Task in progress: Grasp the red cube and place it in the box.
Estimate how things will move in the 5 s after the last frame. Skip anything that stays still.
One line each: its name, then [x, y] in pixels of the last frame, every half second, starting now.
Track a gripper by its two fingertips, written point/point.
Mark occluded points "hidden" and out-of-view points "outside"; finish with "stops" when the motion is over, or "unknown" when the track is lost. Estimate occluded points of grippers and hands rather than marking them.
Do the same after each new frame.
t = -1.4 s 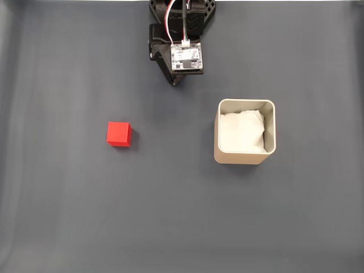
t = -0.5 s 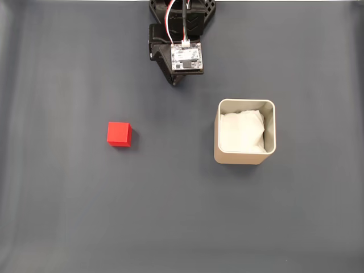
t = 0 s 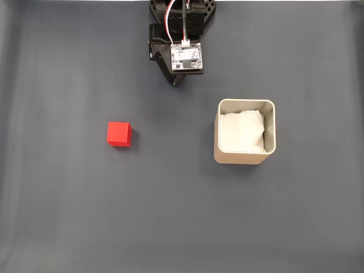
black robot gripper: [173, 85]/[176, 85] [173, 85]/[176, 85] [173, 85]/[176, 85] [173, 92]/[176, 93] [171, 105]/[175, 106] [155, 110]/[164, 112] [130, 110]/[147, 114] [105, 109]/[130, 117] [100, 115]/[135, 121] [101, 122]/[144, 126] [103, 128]/[149, 133]

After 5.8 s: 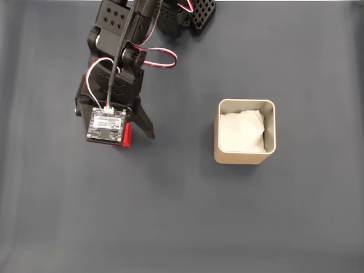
red cube: [119, 134] [119, 134] [116, 134] hidden hidden [188, 117] [213, 106] [234, 101] [242, 109] [244, 117] [246, 118]
black robot gripper: [106, 135]/[154, 139] [106, 136]/[154, 140] [105, 136]/[127, 141] [110, 134]/[133, 137] [140, 128]/[165, 129] [169, 122]/[197, 120] [199, 113]/[228, 106] [220, 110]/[248, 99] [228, 119]/[256, 106] [230, 126]/[258, 113] [232, 128]/[260, 114]

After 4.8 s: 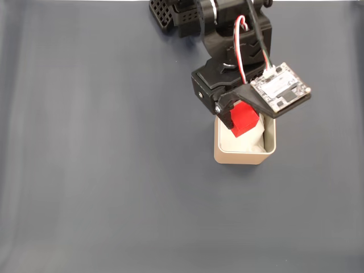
red cube: [244, 119] [249, 117] [243, 130] [235, 133] stops
black robot gripper: [230, 129]/[258, 115] [235, 127]/[263, 112] [235, 131]/[276, 106] [237, 133]/[276, 106] [232, 133]/[268, 108] [206, 129]/[228, 115] [179, 124]/[188, 123] [176, 117]/[181, 118] [178, 110]/[183, 110] [180, 102]/[184, 102] [180, 93]/[183, 93]

